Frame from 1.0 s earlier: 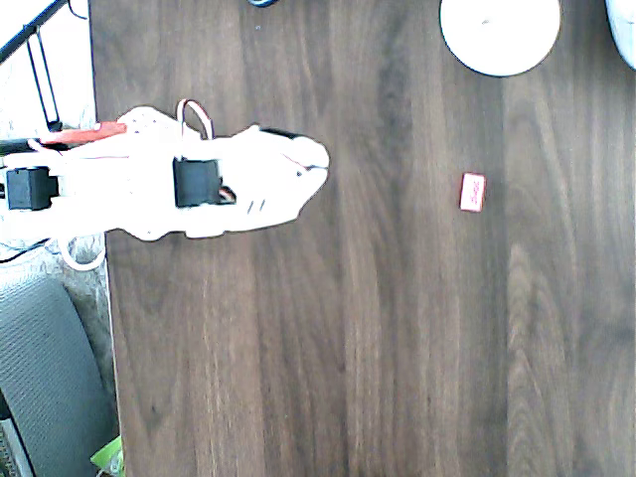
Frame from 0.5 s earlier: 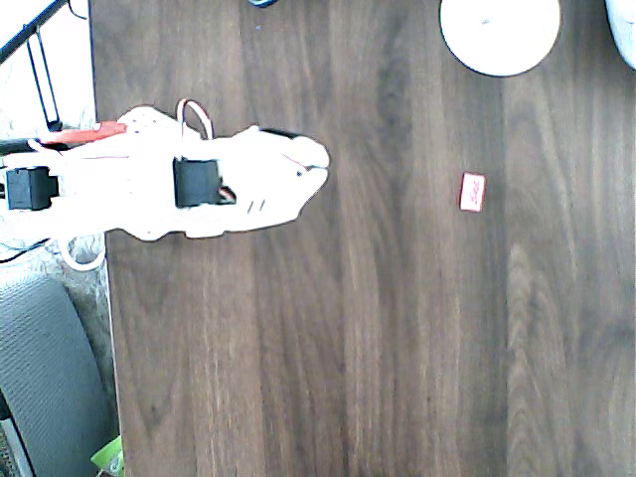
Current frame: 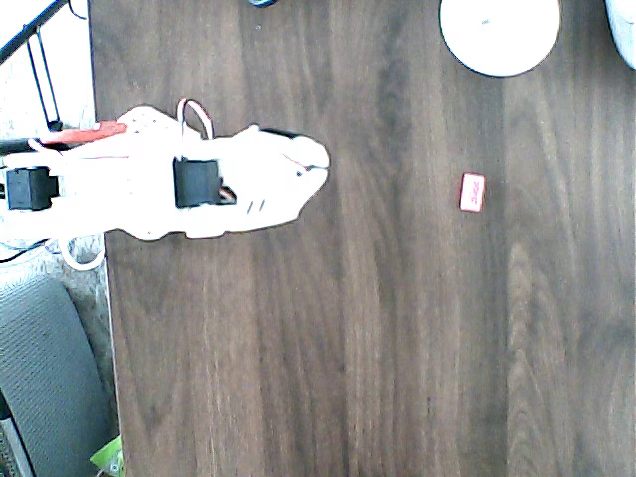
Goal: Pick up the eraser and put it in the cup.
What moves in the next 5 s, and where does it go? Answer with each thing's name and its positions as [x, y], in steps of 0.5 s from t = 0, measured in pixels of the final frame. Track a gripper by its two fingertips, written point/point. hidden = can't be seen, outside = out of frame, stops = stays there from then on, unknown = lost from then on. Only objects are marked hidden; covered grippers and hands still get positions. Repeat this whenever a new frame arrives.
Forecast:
red and white eraser: [472, 192] [472, 192] [472, 192] [472, 192] [472, 192] [472, 192] [472, 192] [472, 192] hidden hidden [514, 102]
white robot gripper: [327, 164]/[327, 171] [327, 159]/[327, 165] [342, 154]/[341, 162] [419, 168]/[408, 178] [477, 196]/[451, 200] [509, 220]/[465, 216] [512, 216]/[464, 212] [494, 206]/[454, 204] [503, 184]/[478, 187] [531, 138]/[506, 149] [526, 74]/[503, 90]

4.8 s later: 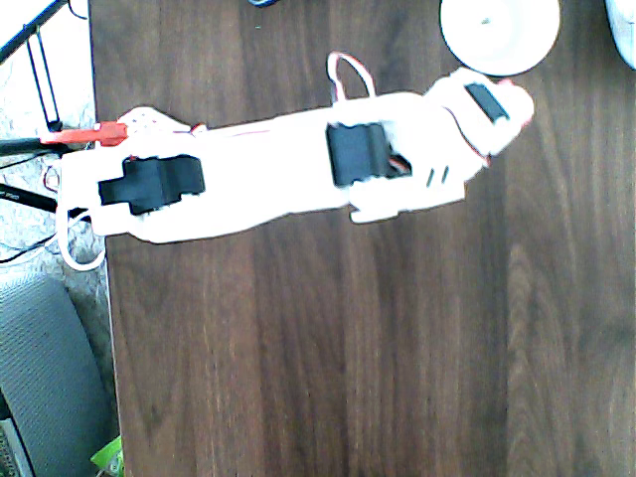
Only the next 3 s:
red and white eraser: [514, 102] hidden hidden [474, 22] stops
white robot gripper: [528, 98]/[507, 114] [523, 37]/[498, 54] [502, 19]/[483, 37] [446, 87]/[441, 102] [368, 159]/[368, 167] [326, 172]/[327, 179] [322, 174]/[322, 180]

